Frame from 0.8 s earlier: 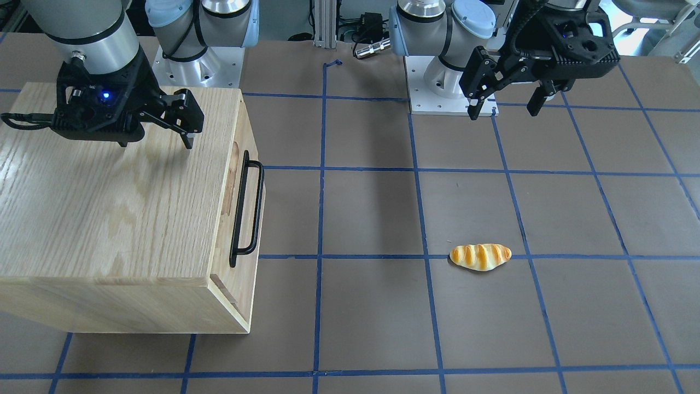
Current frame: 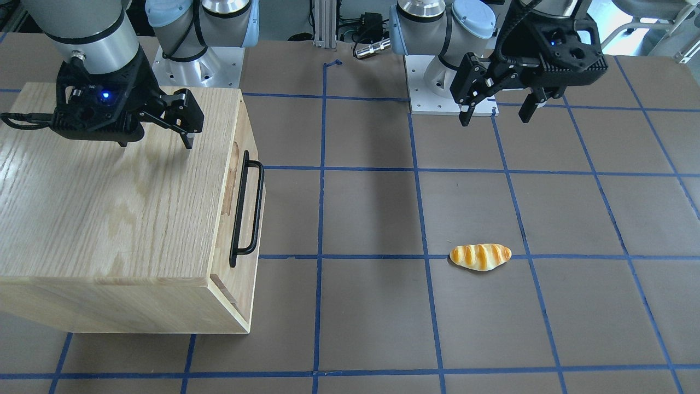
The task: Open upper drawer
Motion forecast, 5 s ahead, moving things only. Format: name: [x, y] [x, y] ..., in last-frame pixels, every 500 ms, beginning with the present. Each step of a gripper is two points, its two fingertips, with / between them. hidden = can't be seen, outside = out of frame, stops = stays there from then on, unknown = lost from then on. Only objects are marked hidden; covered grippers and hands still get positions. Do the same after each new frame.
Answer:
wooden upper drawer with black handle: [168, 204] [168, 204] [168, 204] [168, 204] [168, 204] [168, 204] [172, 204] [179, 204] [186, 204] [200, 204] [217, 204]
robot's left gripper: [517, 122]/[462, 126] [452, 161]/[398, 162] [362, 201]/[310, 198] [323, 209]/[272, 207] [304, 205]/[254, 203] [298, 216]/[248, 213] [298, 224]/[249, 221] [306, 228]/[256, 223] [322, 236]/[272, 231] [337, 240]/[289, 236] [353, 240]/[304, 237]

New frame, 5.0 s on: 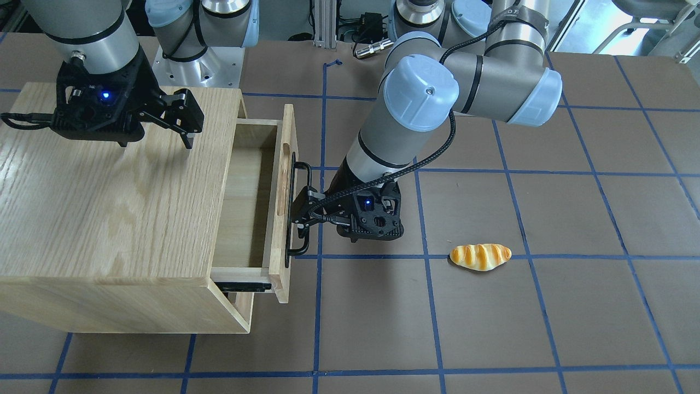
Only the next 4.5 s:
wooden upper drawer with black handle: [217, 204] [232, 204] [242, 204] [248, 204] [255, 204] stops
robot's left gripper: [352, 241]/[304, 237] [368, 238]/[321, 233] [385, 240]/[337, 233] [396, 239]/[349, 232] [415, 227]/[367, 218] [488, 171]/[434, 165] [514, 144]/[457, 142] stops

